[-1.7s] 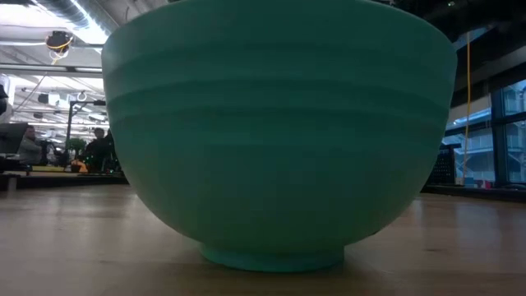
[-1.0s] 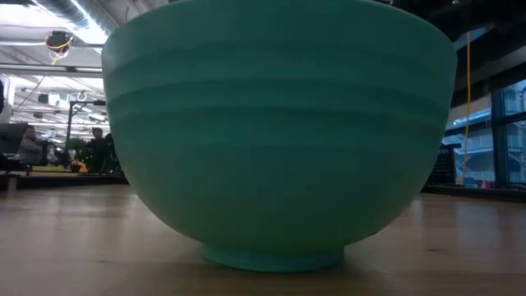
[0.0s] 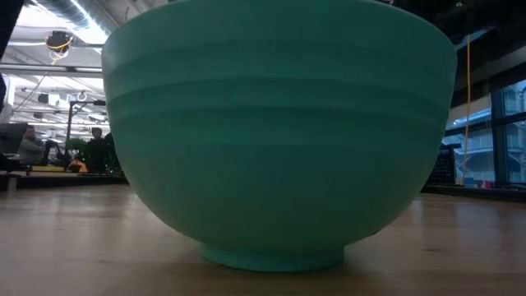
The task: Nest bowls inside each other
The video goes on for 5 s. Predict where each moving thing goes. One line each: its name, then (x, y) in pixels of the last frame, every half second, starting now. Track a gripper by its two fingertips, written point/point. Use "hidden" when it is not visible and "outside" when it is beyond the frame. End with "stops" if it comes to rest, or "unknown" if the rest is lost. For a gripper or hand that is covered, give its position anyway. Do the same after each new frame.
left gripper: outside outside outside outside outside outside outside outside (94, 75)/(120, 71) (102, 79)/(122, 77) (110, 84)/(125, 82)
right gripper: outside outside outside outside outside outside outside outside (396, 54)/(426, 62) (385, 58)/(416, 64) (374, 62)/(407, 66)

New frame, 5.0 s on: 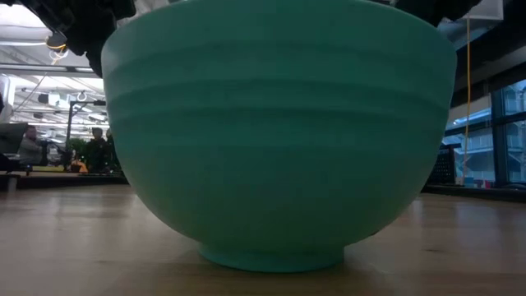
teal ribbed bowl: (279, 123) (279, 123) (279, 123) (279, 123) (279, 123) (279, 123) (265, 122) (339, 103) (314, 89) (291, 66) (268, 44)
left gripper: (110, 84)/(125, 82) (119, 87)/(128, 85) (126, 90)/(131, 87) stops
right gripper: (374, 62)/(407, 66) (341, 59)/(379, 63) (322, 58)/(363, 62) (329, 62)/(370, 66) (341, 72)/(380, 76) (353, 82)/(390, 86) (362, 90)/(382, 94) (403, 70)/(421, 74) (382, 53)/(399, 58) (342, 47)/(356, 51) (302, 41)/(314, 44)

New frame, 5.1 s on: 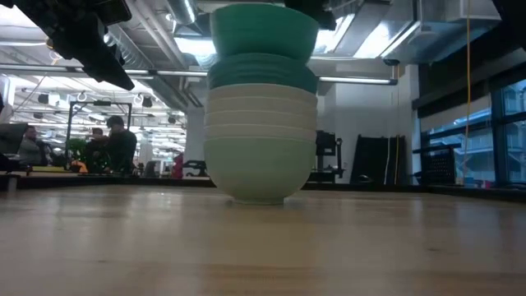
teal ribbed bowl: (264, 39) (262, 75) (261, 97) stops
left gripper: (129, 90)/(134, 86) (127, 93)/(132, 88) (122, 85)/(132, 78) (111, 63)/(135, 49) (101, 40)/(137, 20) (104, 29)/(141, 8) (128, 34)/(148, 23) (144, 43)/(152, 38) (143, 49)/(151, 44) (143, 55)/(150, 48) (143, 56)/(150, 49)
right gripper: (294, 39)/(306, 43) (285, 63)/(300, 65) (279, 77)/(296, 79) outside outside outside outside (383, 65)/(392, 79) stops

